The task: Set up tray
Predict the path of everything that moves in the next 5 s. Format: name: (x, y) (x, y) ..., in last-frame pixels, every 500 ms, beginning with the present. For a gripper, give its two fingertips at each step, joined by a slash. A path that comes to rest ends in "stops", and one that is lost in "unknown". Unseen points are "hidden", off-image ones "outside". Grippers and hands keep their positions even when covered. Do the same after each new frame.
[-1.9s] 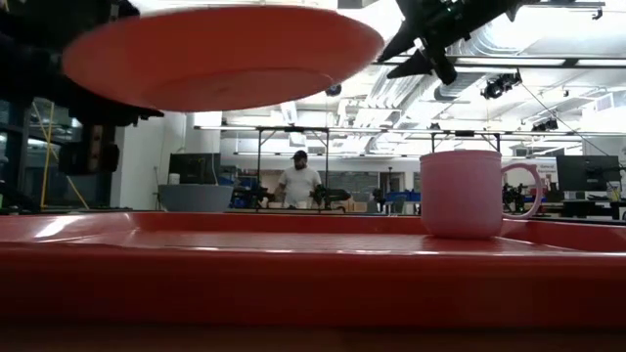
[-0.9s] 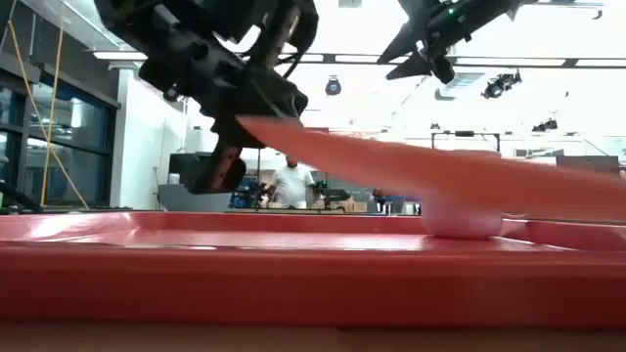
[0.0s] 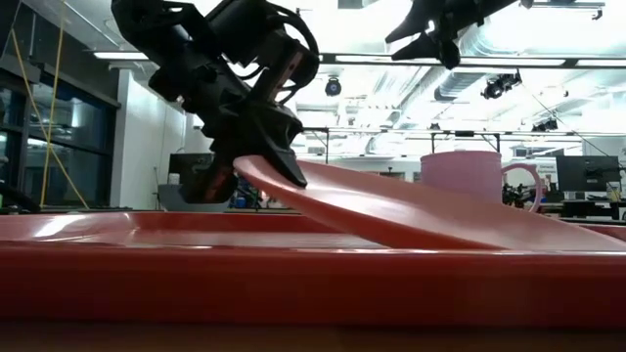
red plate: (440, 212) (444, 221) (452, 221) (453, 228) (449, 234) (441, 235) stops
robot's left gripper: (298, 188)/(298, 188) (312, 209)/(314, 207) (310, 214)/(320, 199) (304, 225)/(334, 177) (283, 244)/(315, 201) (260, 238)/(290, 203) (247, 208)/(272, 176) (245, 101)/(256, 90) (199, 41)/(207, 45) (181, 76)/(195, 73) (168, 137)/(183, 133)

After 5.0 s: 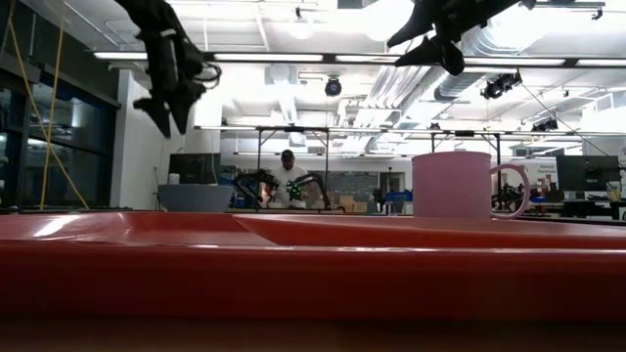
gray bowl: (195, 200) (195, 200) (195, 200) (195, 200) (198, 191) (205, 175) (211, 159) (233, 79) (262, 27) (308, 35) (352, 25)
robot's left gripper: (168, 137)/(183, 133) (171, 163)/(184, 161) (176, 182)/(186, 180) (183, 192)/(192, 190) (187, 192)/(190, 191) (183, 191)/(183, 191) (206, 163)/(206, 163) (229, 91)/(229, 91) (259, 39)/(259, 39) (302, 68)/(302, 67) (339, 58)/(339, 58)
robot's right gripper: (386, 47)/(392, 62) (386, 47)/(393, 62) (386, 48)/(393, 63) (386, 48)/(394, 64) (386, 48)/(394, 64) (386, 50)/(395, 65) (389, 55)/(397, 69) (390, 57)/(398, 70) (398, 71)/(407, 81) (426, 54)/(436, 64) (447, 45)/(458, 54)

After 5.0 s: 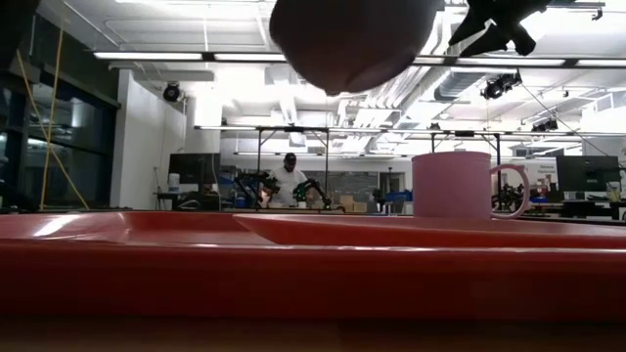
gray bowl: (352, 25) (364, 18) (394, 47) (425, 76) (450, 106) (456, 129) (454, 130) (447, 139) (461, 160) (471, 172) (474, 170)
robot's left gripper: (339, 58)/(339, 58) (349, 52)/(349, 52) (375, 102)/(375, 102) (397, 120)/(397, 119) (396, 140)/(396, 139) (400, 148)/(401, 148) (400, 149)/(401, 148) (396, 151)/(397, 151) (400, 152)/(400, 151) (404, 153)/(409, 146) (405, 129)/(408, 122)

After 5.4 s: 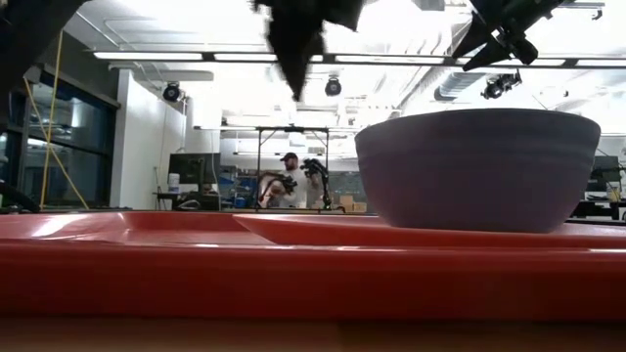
robot's left gripper: (296, 101)/(292, 99) (238, 43)/(236, 42) (168, 78)/(167, 76) (100, 112)/(96, 102) (15, 70)/outside outside outside outside (2, 204)/outside (16, 213)/outside (26, 211)/outside
robot's right gripper: (452, 59)/(462, 68) (452, 60)/(462, 69) (451, 59)/(461, 68) (450, 57)/(459, 68) (450, 57)/(459, 67) (448, 55)/(458, 65) (448, 54)/(457, 65) (447, 52)/(455, 64) stops

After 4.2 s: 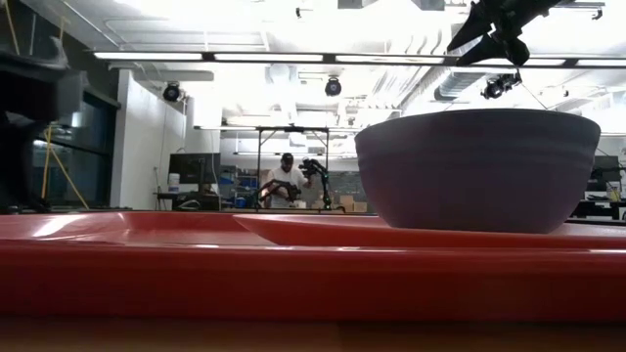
pale green cloth napkin: hidden hidden hidden hidden hidden hidden hidden hidden (20, 207) (70, 186) (106, 173)
robot's left gripper: (25, 203)/outside (16, 216)/outside (25, 212)/outside (25, 215)/outside (31, 218)/outside (33, 212)/outside (32, 218)/(7, 245) (8, 244)/(8, 244) (0, 205)/(0, 205) (74, 159)/(74, 159) (142, 107)/(142, 107)

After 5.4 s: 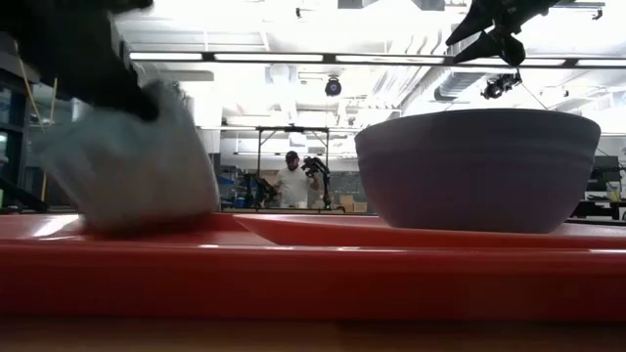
pale green cloth napkin: (132, 164) (117, 205) (117, 208) (117, 209) (119, 216) (125, 230) stops
robot's left gripper: (158, 113)/(158, 113) (127, 190)/(127, 190) (112, 214)/(112, 214) (99, 213)/(99, 213) (121, 208)/(91, 194) (126, 169)/(84, 125) (252, 107)/(242, 77) (281, 77)/(280, 71) (237, 77)/(237, 78) (231, 81)/(231, 83) (205, 50)/(206, 52)
robot's right gripper: (444, 45)/(451, 59) (445, 46)/(451, 59) (445, 47)/(451, 60) (446, 48)/(452, 61) (447, 49)/(453, 62) (447, 49)/(453, 62) (447, 49)/(452, 61) (447, 47)/(452, 61) (444, 45)/(451, 59) (414, 50)/(423, 65) (376, 31)/(381, 47)

